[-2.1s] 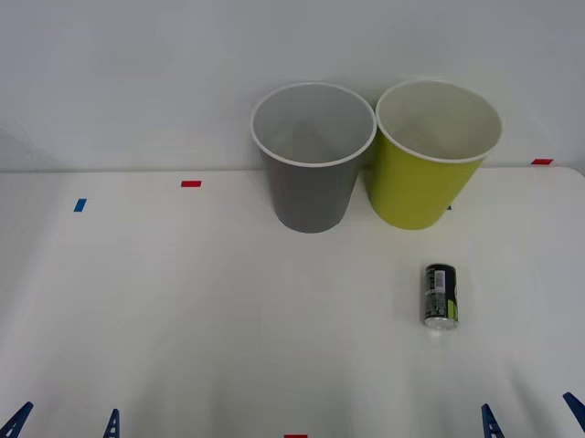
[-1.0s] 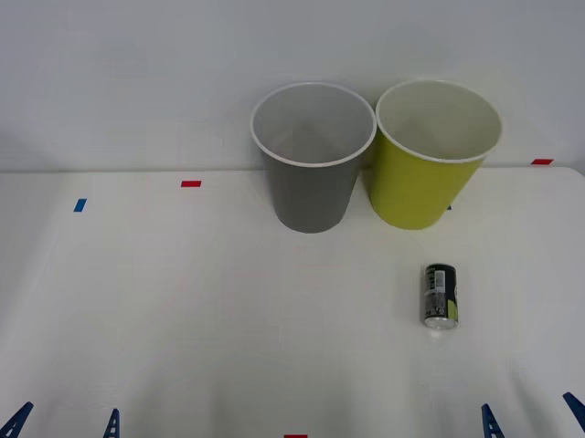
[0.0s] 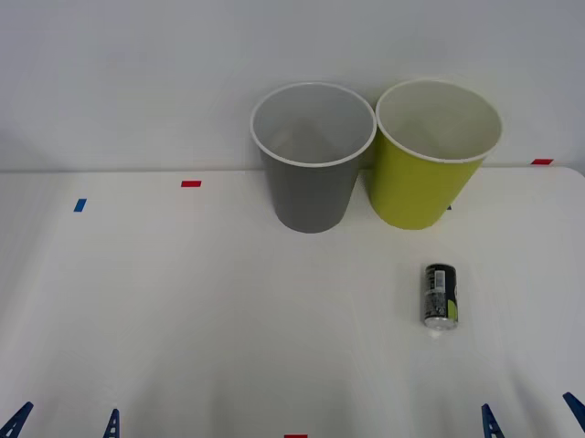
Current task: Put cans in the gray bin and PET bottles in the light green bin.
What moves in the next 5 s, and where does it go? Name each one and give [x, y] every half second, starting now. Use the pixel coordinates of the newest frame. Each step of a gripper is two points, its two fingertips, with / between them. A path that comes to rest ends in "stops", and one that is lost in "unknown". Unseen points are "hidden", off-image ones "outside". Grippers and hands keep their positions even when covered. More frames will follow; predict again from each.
robot's right gripper: [490, 408]/[564, 396] [484, 412]/[557, 401] [472, 388]/[543, 376] [472, 347]/[543, 344] [482, 338]/[550, 339] [495, 338]/[563, 367] [485, 329]/[553, 364] [447, 308]/[513, 341] [439, 290]/[506, 314] [451, 281]/[517, 290] [455, 272]/[517, 284]

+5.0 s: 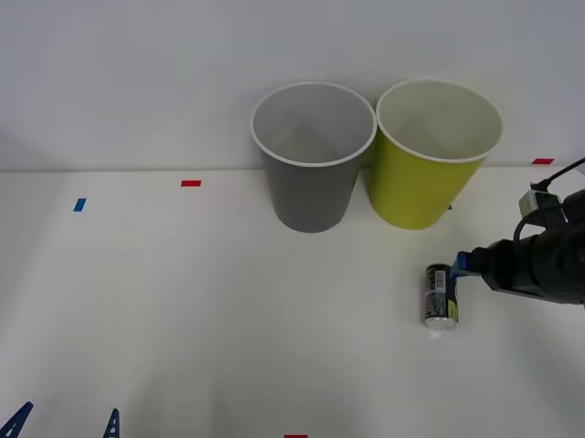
black and green drink can: [441, 297] [441, 297] [441, 297] [441, 297] [441, 297] [441, 297] [444, 297] [449, 297] [454, 297] [452, 291] [440, 278]
robot's right gripper: [455, 272]/[517, 284] [444, 271]/[504, 285] [437, 269]/[493, 282] [425, 276]/[480, 289] [414, 276]/[467, 289] [414, 280]/[467, 293] [430, 281]/[452, 286] [438, 283]/[439, 283] [445, 283]/[446, 283] [440, 277]/[441, 276] [417, 259]/[418, 259]

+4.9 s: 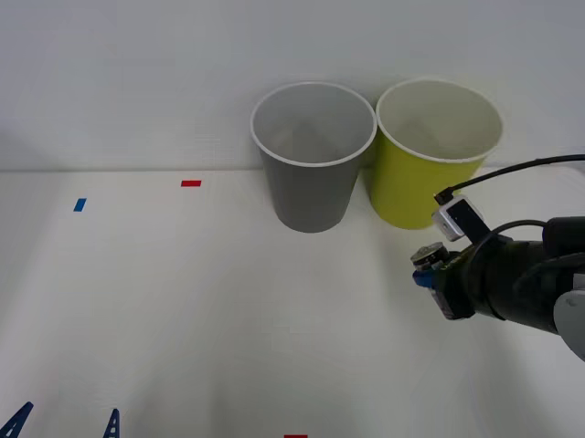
black and green drink can: [442, 281] [430, 269] [401, 222] [384, 178] [357, 111] [298, 61] [287, 48] [293, 53] [299, 60] hidden hidden
robot's right gripper: [424, 264]/[425, 263] [412, 250]/[413, 249] [382, 198]/[383, 197] [362, 154]/[363, 153] [334, 81]/[335, 81] [267, 26]/[268, 26] [267, 19]/[268, 19] [280, 27]/[281, 27] [286, 36]/[287, 36] [280, 39]/[302, 32] [263, 44]/[323, 26]

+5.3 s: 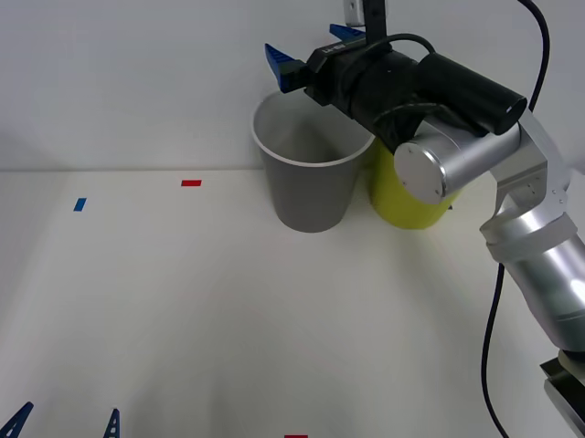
robot's right gripper: [266, 44]/[326, 26] [286, 53]/[350, 35] [339, 77]/[405, 64] [360, 86]/[428, 79] [386, 139]/[454, 121] [400, 194]/[465, 174] [412, 243]/[474, 224] [417, 281]/[481, 264] [438, 339]/[504, 317] [457, 381]/[531, 371] [445, 391]/[519, 383]

